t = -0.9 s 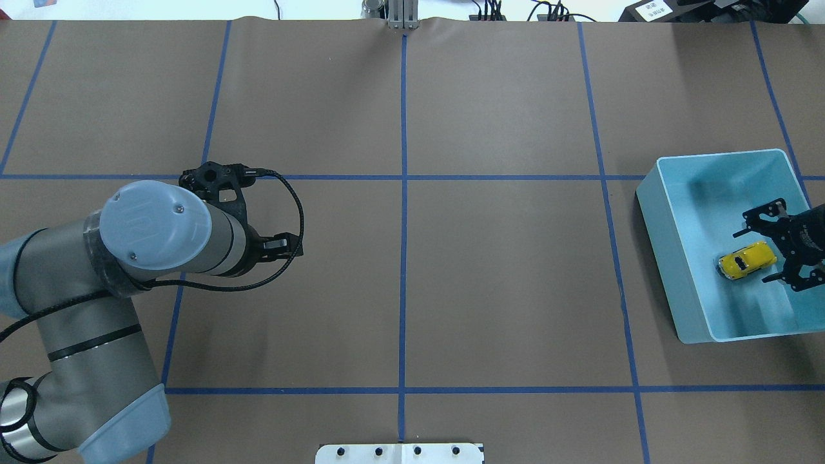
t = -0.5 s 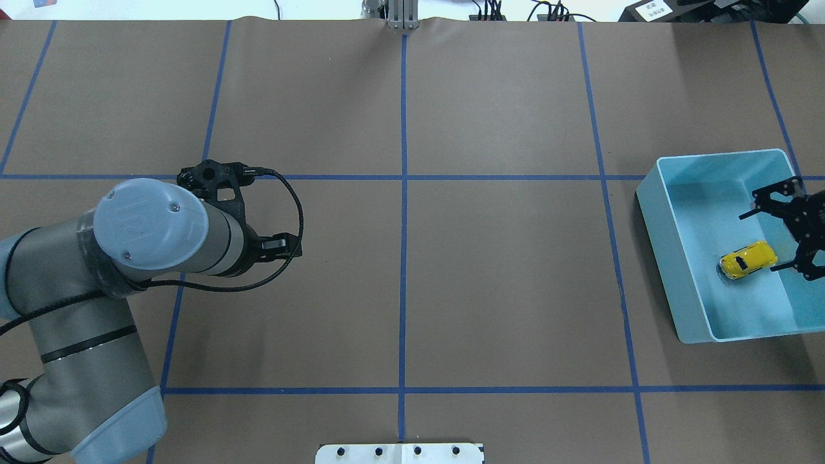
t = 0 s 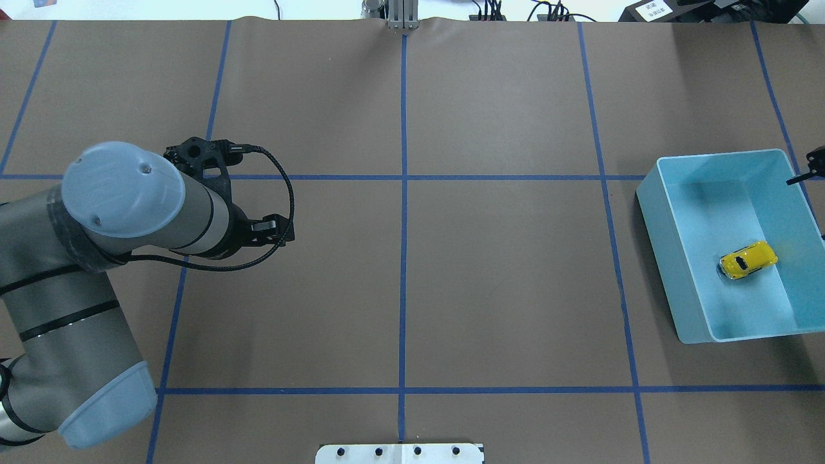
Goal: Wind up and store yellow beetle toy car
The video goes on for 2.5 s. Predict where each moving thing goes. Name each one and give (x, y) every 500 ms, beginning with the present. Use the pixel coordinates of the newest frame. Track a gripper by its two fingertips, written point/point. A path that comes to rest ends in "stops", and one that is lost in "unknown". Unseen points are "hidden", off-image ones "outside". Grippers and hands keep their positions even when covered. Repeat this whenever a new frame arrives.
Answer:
robot's left gripper: (224, 248)/(281, 240) (183, 212)/(241, 203) (94, 168)/(155, 164) (21, 135)/(82, 137) outside/(29, 134) outside
robot's right gripper: (789, 185)/(821, 235) outside outside outside outside outside

